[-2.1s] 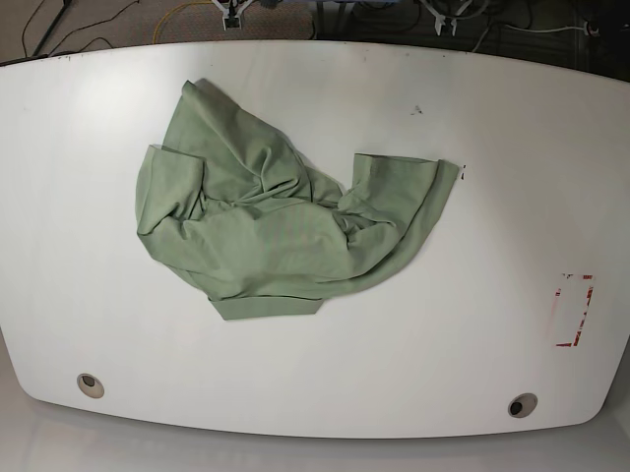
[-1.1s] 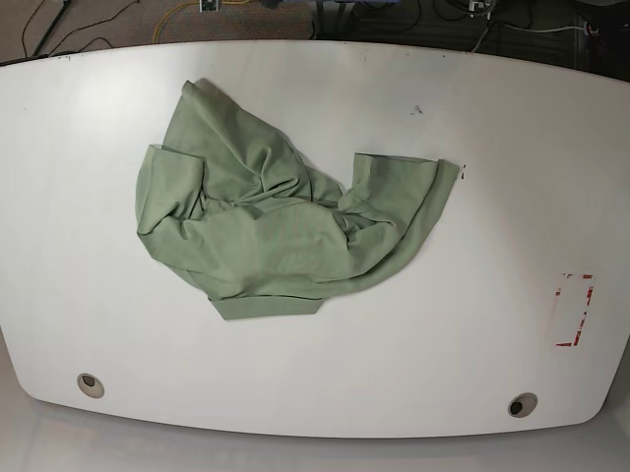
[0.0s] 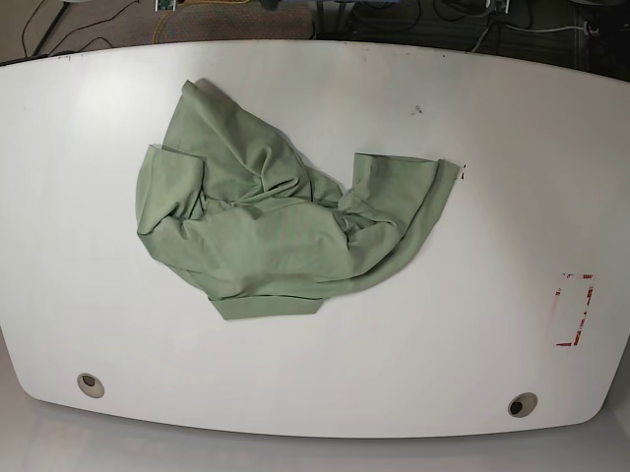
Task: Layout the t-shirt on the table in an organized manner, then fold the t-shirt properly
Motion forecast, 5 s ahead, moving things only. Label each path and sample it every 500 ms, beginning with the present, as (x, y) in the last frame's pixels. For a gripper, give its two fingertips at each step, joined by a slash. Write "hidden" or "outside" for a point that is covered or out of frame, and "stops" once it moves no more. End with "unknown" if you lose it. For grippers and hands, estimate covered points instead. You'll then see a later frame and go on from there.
robot's left gripper: (501, 8)/(483, 4) (505, 23)/(487, 19) (510, 39)/(491, 35) (515, 65)/(494, 60) (508, 59)/(487, 55) (510, 57)/(489, 54) (508, 49)/(487, 45) (507, 34)/(486, 30) (506, 28)/(484, 24) (512, 48)/(489, 44) (519, 71)/(496, 69)
robot's right gripper: (173, 4)/(167, 4) (163, 13)/(156, 13) (156, 23)/(149, 23) (152, 35)/(145, 35) (177, 50)/(170, 51) (172, 48)/(164, 48) (169, 43)/(162, 44) (174, 19)/(167, 19) (169, 8)/(161, 8) (164, 26)/(156, 26) (159, 70)/(151, 70)

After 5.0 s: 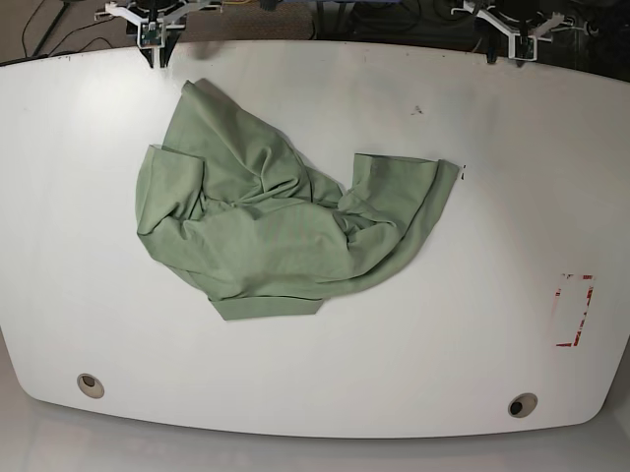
robot's left gripper: (519, 71)/(496, 69) (527, 101)/(494, 99) (531, 129)/(494, 127) (532, 150)/(494, 149) (522, 152)/(484, 150) (519, 152)/(481, 150) (518, 152)/(480, 149) (518, 152)/(480, 150) (518, 152)/(481, 150) (516, 152)/(478, 149) (473, 147)/(435, 141)
robot's right gripper: (159, 70)/(151, 70) (156, 117)/(148, 116) (187, 156)/(156, 155) (189, 238)/(158, 238) (200, 301)/(172, 301) (216, 319)/(191, 320) (216, 316)/(193, 316) (214, 298)/(192, 298) (218, 287)/(196, 287) (216, 287)/(215, 287) (211, 290)/(210, 290)

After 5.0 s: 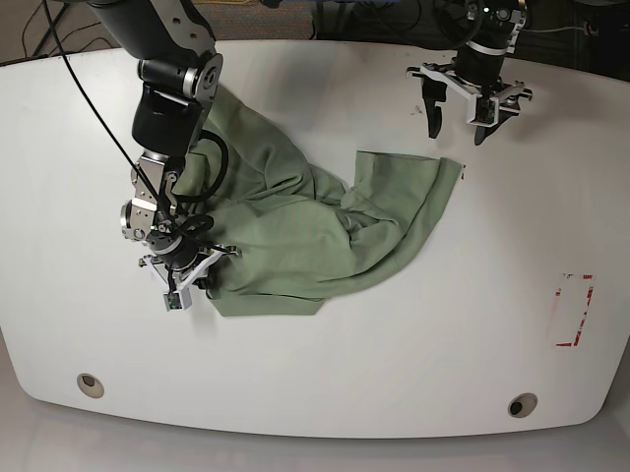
green t-shirt: (281, 215) (281, 225) (282, 240) (285, 264) (276, 296) (266, 325) (278, 357) (307, 364) (316, 356) stops
robot's left gripper: (473, 147)/(435, 141) (402, 129)/(365, 114) (337, 119)/(306, 95) (343, 135)/(311, 114) (366, 146)/(334, 127) (365, 151)/(333, 132) (381, 160)/(348, 143) (398, 179)/(364, 163) (398, 221)/(363, 208) (392, 227)/(359, 217) (370, 215)/(338, 205)
robot's right gripper: (211, 290)/(210, 290) (217, 337)/(215, 337) (234, 372)/(233, 373) (240, 412)/(238, 413) outside outside outside outside stops

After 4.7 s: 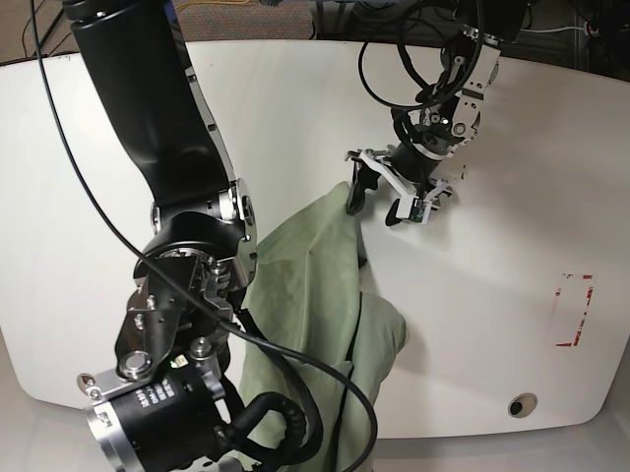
green t-shirt: (315, 355) (314, 354) (315, 354) (315, 353) (314, 345) (314, 338) (317, 325) (345, 314) (387, 353) (403, 374) (376, 347)
robot's left gripper: (386, 224)/(353, 215) (359, 217)/(327, 205) (344, 208)/(312, 194) (332, 217)/(302, 202) (317, 215)/(316, 214) (354, 212)/(353, 212) (438, 219)/(436, 219) (558, 234)/(556, 234) outside outside outside

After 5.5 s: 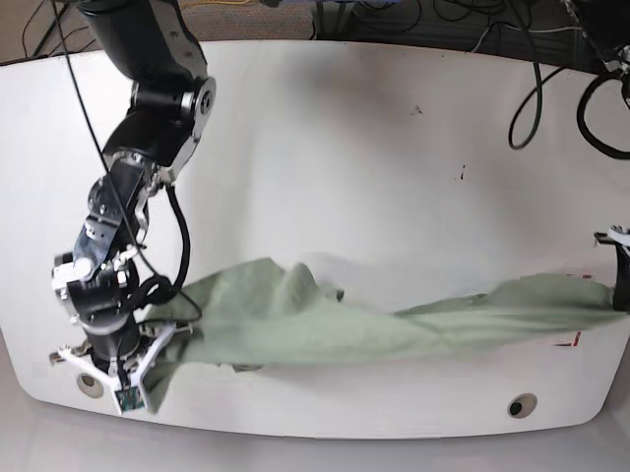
green t-shirt: (349, 320) (345, 262) (347, 231) (352, 215) (364, 207) (372, 208) stops
robot's left gripper: (628, 324)/(628, 324) (583, 202)/(581, 202) (567, 135)/(566, 135) (572, 111)/(570, 110) (589, 111)/(588, 111) (594, 125)/(592, 125) stops
robot's right gripper: (130, 401)/(128, 401) (151, 252)/(150, 252) (152, 184)/(151, 184) (163, 165)/(162, 165) (171, 157)/(156, 157) (182, 175)/(147, 171) (189, 155)/(160, 145) (193, 123)/(168, 112) (224, 118)/(200, 109) (234, 123)/(211, 113) (225, 119)/(224, 118)

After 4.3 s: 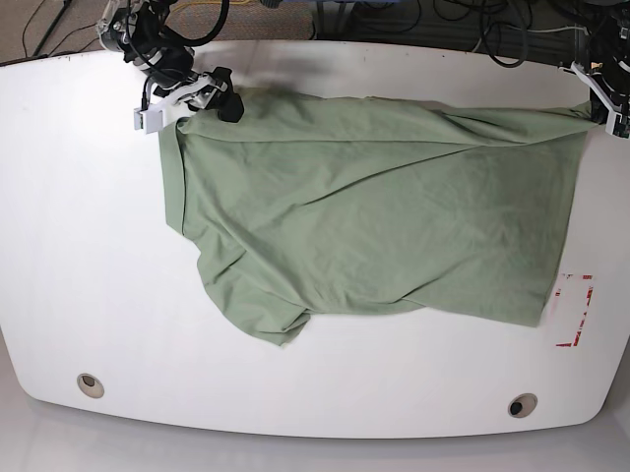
green t-shirt: (374, 209) (373, 208) (372, 206) (367, 208) (361, 222) (350, 246) (348, 280) (351, 337) (347, 421) (343, 455) (294, 408)
robot's left gripper: (598, 127)/(597, 126) (598, 127)/(597, 127) (598, 127)/(597, 126) (602, 149)/(601, 149) (588, 235)/(587, 234) (565, 301)/(563, 300) (554, 350)/(552, 350) (597, 440)/(595, 440) outside outside outside
robot's right gripper: (233, 124)/(209, 115) (230, 120)/(218, 115) (217, 112)/(216, 112) (206, 110)/(205, 110) (181, 163)/(180, 163) (138, 231)/(137, 231) (112, 289)/(111, 289) (88, 391)/(88, 391) outside outside (7, 462)/(7, 462)

